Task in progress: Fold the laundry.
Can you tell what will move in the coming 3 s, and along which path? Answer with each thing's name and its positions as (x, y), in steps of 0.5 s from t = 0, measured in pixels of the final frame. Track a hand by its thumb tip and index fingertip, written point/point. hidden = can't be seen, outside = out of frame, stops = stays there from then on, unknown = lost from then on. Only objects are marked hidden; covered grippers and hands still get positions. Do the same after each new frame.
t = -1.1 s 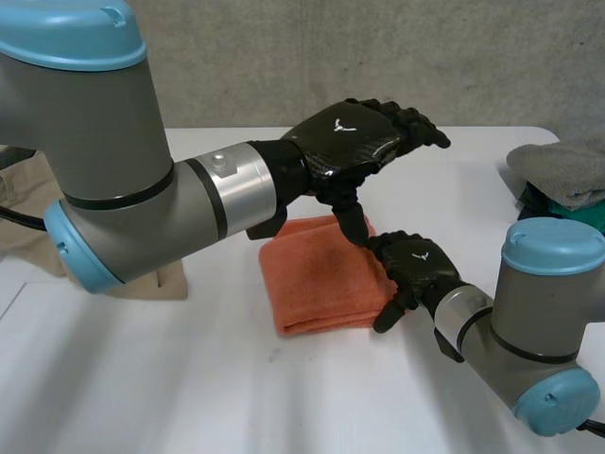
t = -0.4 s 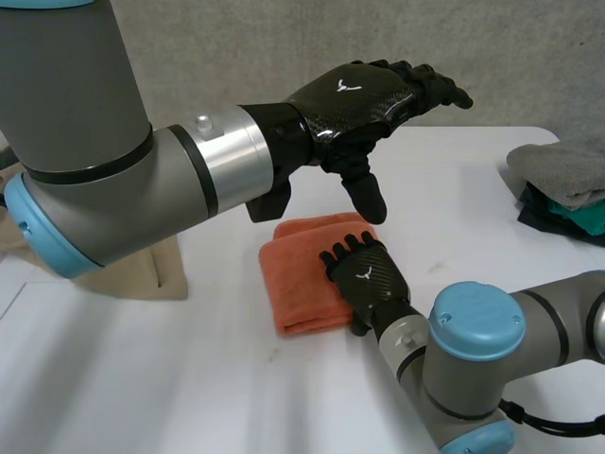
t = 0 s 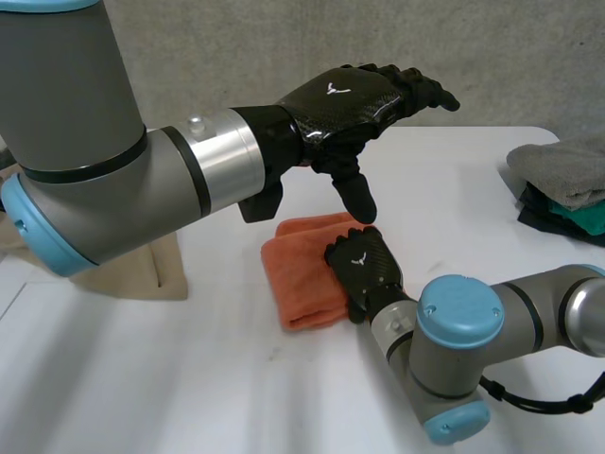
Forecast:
orange folded towel: (330, 270) (322, 238) (319, 232) (320, 243) (321, 227) (410, 61) (562, 139)
left black robot hand: (368, 219)/(456, 107) (359, 214)/(440, 73) (350, 209)/(428, 65) (337, 201)/(418, 82) (327, 198)/(405, 81) (330, 162)/(413, 22) (344, 183)/(427, 50)
right black robot hand: (356, 319)/(328, 255) (344, 257)/(323, 200) (347, 256)/(325, 195) (357, 296)/(327, 228) (345, 252)/(321, 210) (439, 59)/(430, 15) outside

